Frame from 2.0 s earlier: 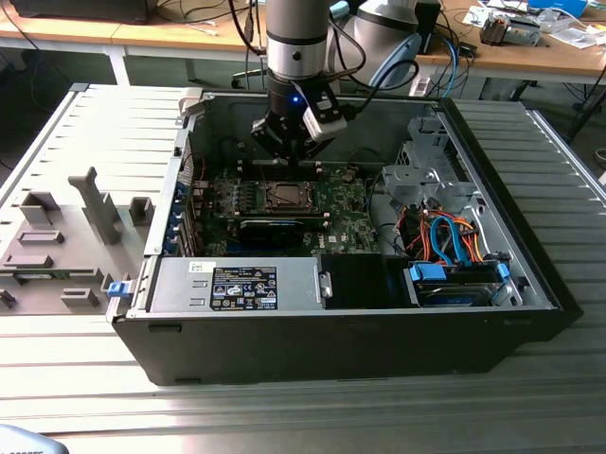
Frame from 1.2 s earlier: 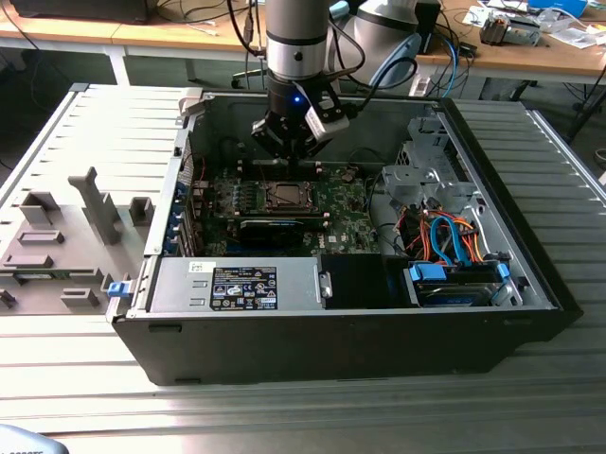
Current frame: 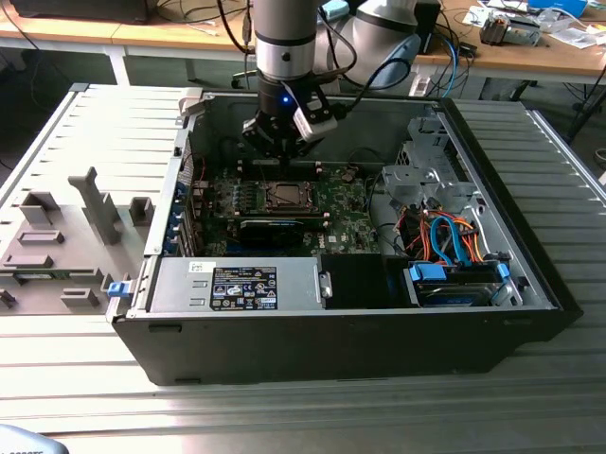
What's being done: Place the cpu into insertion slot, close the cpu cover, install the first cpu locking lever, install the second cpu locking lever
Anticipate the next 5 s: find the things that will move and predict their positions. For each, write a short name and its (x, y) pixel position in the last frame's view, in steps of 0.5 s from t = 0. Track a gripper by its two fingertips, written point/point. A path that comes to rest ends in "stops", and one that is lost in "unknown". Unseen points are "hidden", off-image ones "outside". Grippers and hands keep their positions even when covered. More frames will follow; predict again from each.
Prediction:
first metal CPU locking lever: (263, 174) (263, 174) (263, 174) (263, 174) (263, 174) (263, 174) (263, 174) (264, 174) (270, 173) (275, 173) (281, 172)
gripper: (284, 175)/(283, 175) (273, 175)/(272, 175) (265, 175)/(265, 175) (259, 175)/(258, 175) (254, 175)/(254, 175) (246, 174)/(246, 174) (246, 169)/(246, 169) (247, 163)/(246, 163) (255, 162)/(254, 162) (269, 162)/(268, 162) (270, 162)/(270, 162)

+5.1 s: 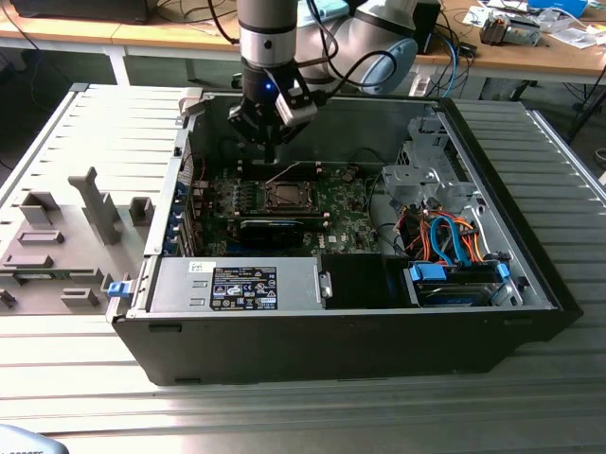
gripper: (270, 162)/(270, 162) (270, 162)/(270, 162) (272, 167)/(271, 167) (273, 174)/(272, 174) (276, 177)/(275, 177) (280, 180)/(280, 180) (284, 182)/(283, 182) (286, 183)/(285, 183) (289, 182)/(288, 182) (290, 177)/(289, 177) (290, 178)/(290, 178)

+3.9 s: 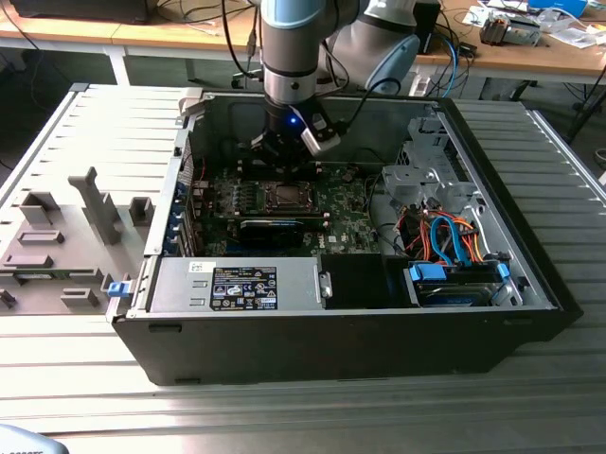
gripper: (288, 182)/(287, 183) (290, 179)/(289, 179) (290, 177)/(290, 177) (290, 183)/(290, 183) (291, 187)/(290, 187) (291, 191)/(290, 191) (291, 195)/(291, 195) (292, 196)/(291, 196) (292, 189)/(292, 189) (292, 183)/(291, 183) (292, 183)/(292, 183)

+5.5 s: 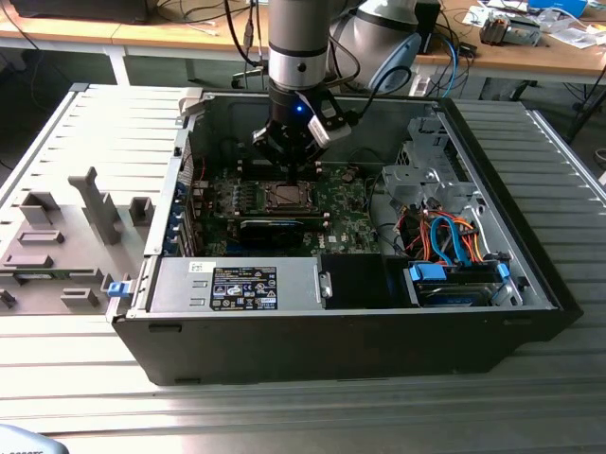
gripper: (292, 183)/(292, 183) (292, 183)/(292, 183) (294, 184)/(293, 184) (297, 188)/(296, 188) (297, 195)/(297, 195) (297, 199)/(296, 199) (290, 201)/(290, 201) (278, 202)/(277, 202) (272, 204)/(272, 204) (267, 206)/(266, 206) (263, 208)/(263, 208)

